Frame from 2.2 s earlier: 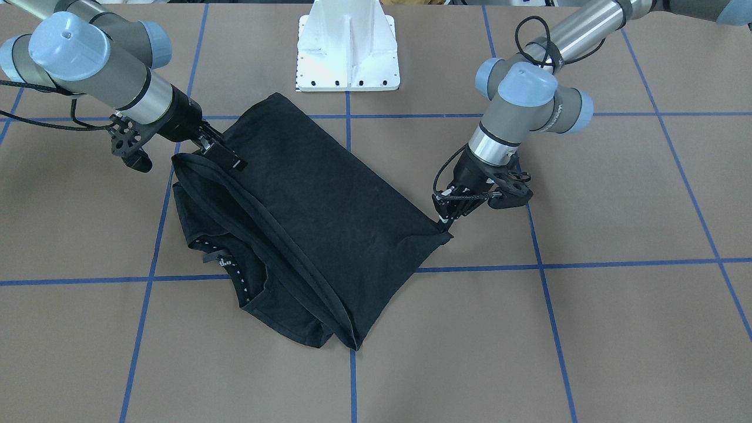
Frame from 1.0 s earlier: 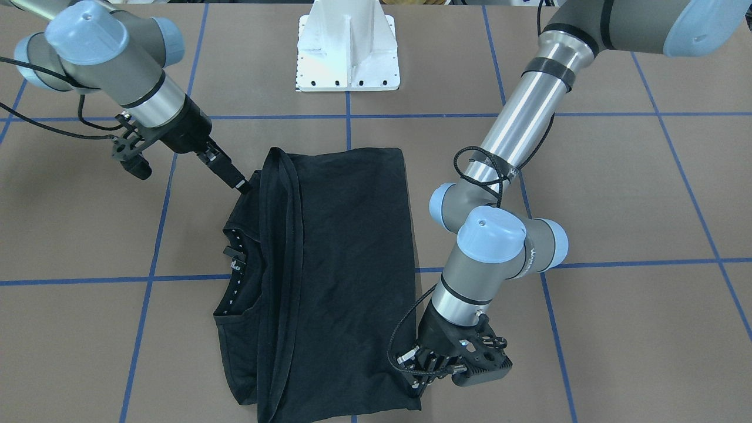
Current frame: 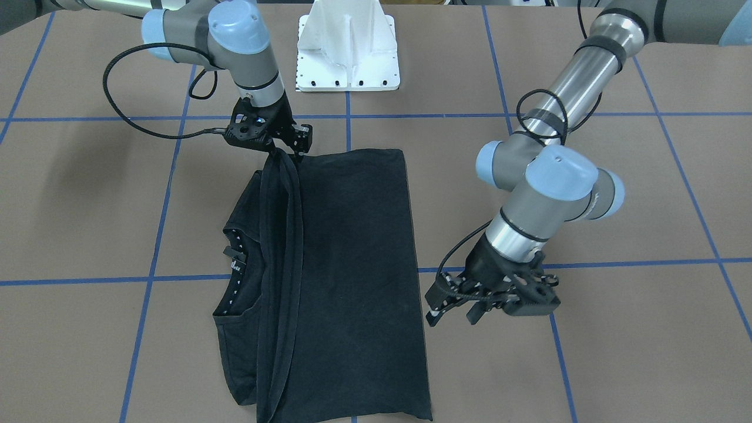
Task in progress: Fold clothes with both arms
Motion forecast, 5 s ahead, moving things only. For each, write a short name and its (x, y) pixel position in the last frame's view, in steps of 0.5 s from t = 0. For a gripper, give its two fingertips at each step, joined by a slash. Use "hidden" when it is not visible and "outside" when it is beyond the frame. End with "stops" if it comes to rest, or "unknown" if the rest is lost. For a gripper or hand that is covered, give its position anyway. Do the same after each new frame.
black T-shirt: (328, 288) (328, 288) (328, 288) (328, 288) (325, 282) (321, 274) (318, 268) stops
robot's left gripper: (467, 324)/(429, 326) (482, 305)/(446, 306) (488, 302)/(453, 304) (489, 301)/(455, 303) (488, 301)/(455, 303) (487, 300)/(454, 303) (484, 298)/(451, 302) stops
robot's right gripper: (301, 160)/(274, 155) (292, 153)/(276, 155) (293, 149)/(281, 152) (290, 154)/(278, 157) (283, 156)/(282, 157) (269, 145)/(269, 145) (266, 133)/(266, 133) (278, 132)/(257, 129) (281, 153)/(254, 136) (272, 169)/(251, 149) (270, 172)/(250, 153)

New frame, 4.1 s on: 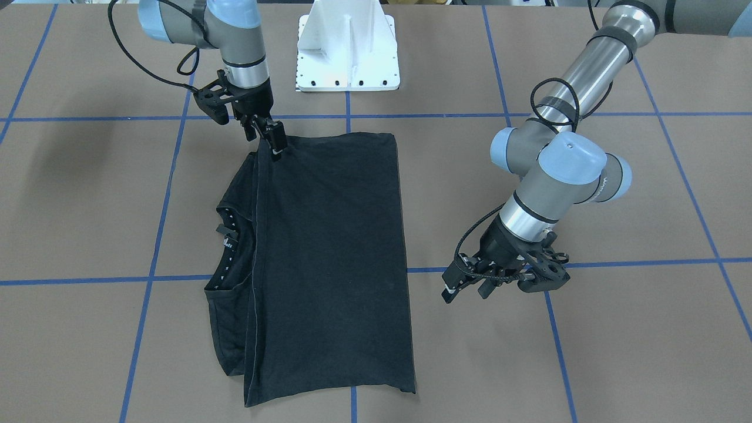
robot's left gripper: (480, 296)/(447, 299) (480, 296)/(446, 299) (480, 296)/(446, 299) (479, 296)/(445, 299) (477, 295)/(444, 299) (465, 280)/(432, 284) (461, 245)/(431, 249) (431, 191)/(408, 197) (414, 155)/(394, 163) (402, 142)/(382, 149) (396, 137)/(378, 144)
robot's right gripper: (277, 159)/(253, 141) (271, 170)/(251, 150) (270, 173)/(250, 153) (268, 173)/(248, 153) (267, 173)/(248, 154) (265, 172)/(250, 156) (261, 164)/(259, 163) (260, 160)/(259, 159) (255, 158)/(254, 157) stops

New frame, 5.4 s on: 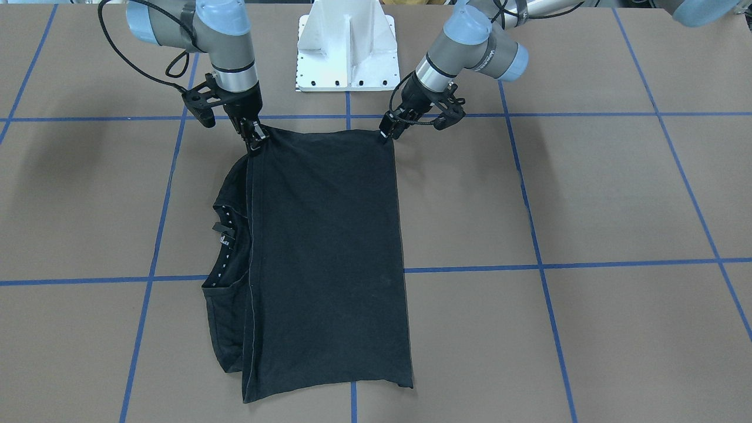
black T-shirt: (315, 263) (315, 262) (315, 243) (316, 214) (316, 191) (316, 215) (315, 238) (314, 247) stops
robot's left gripper: (392, 138)/(379, 143) (384, 139)/(383, 139) (400, 114)/(400, 114) (396, 88)/(396, 88) (388, 68)/(388, 68) (393, 144)/(393, 144) (411, 255)/(410, 255) (441, 307)/(415, 322) (440, 303)/(409, 318) (451, 306)/(428, 313) (492, 295)/(460, 304)
robot's right gripper: (255, 156)/(253, 154) (255, 155)/(253, 154) (259, 140)/(258, 139) (257, 103)/(256, 102) (249, 87)/(248, 86) (238, 129)/(237, 127) (245, 228)/(244, 226) (251, 313)/(230, 292) (278, 294)/(245, 267) (335, 223)/(300, 203) (348, 222)/(329, 211)

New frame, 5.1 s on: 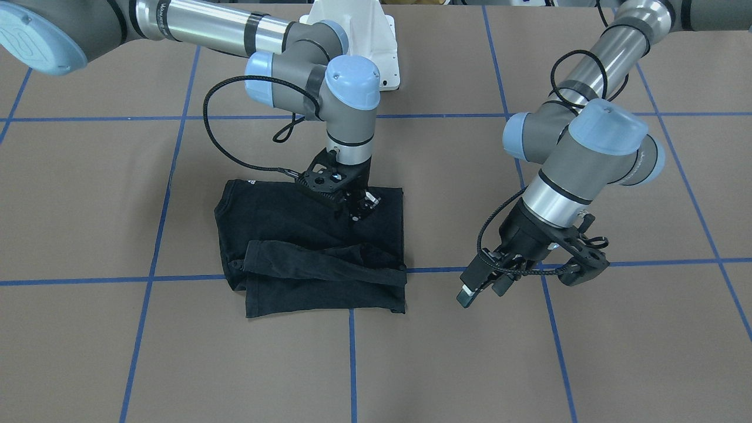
robot's left gripper: (495, 293)/(463, 303) (498, 291)/(466, 301) (498, 290)/(466, 301) (499, 290)/(467, 301) (506, 292)/(474, 303) (508, 290)/(476, 301) (510, 282)/(479, 293) (510, 280)/(478, 290) (515, 278)/(481, 284) (589, 251)/(548, 243) (698, 210)/(653, 193)
robot's right gripper: (352, 225)/(337, 217) (344, 257)/(344, 257) (350, 313)/(350, 313) (357, 305)/(357, 305) (374, 252)/(374, 252) (371, 275)/(371, 275) (383, 305)/(383, 305) (395, 334)/(395, 334) (362, 329)/(361, 328) (236, 285)/(207, 272) (62, 237)/(11, 227)

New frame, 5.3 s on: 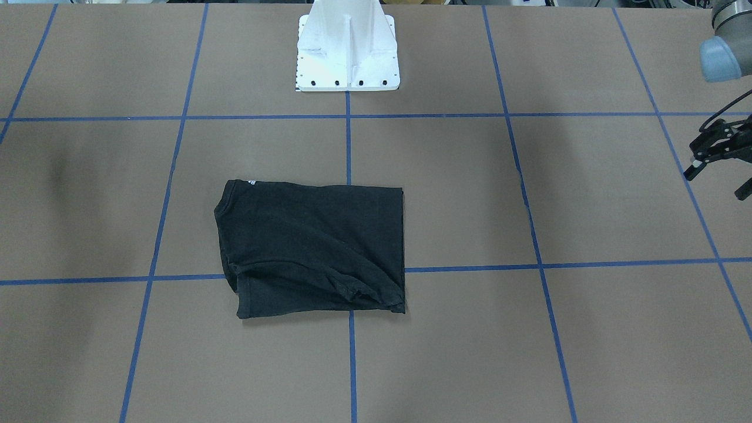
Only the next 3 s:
robot's left gripper: (739, 197)/(691, 179) outside outside outside outside outside outside

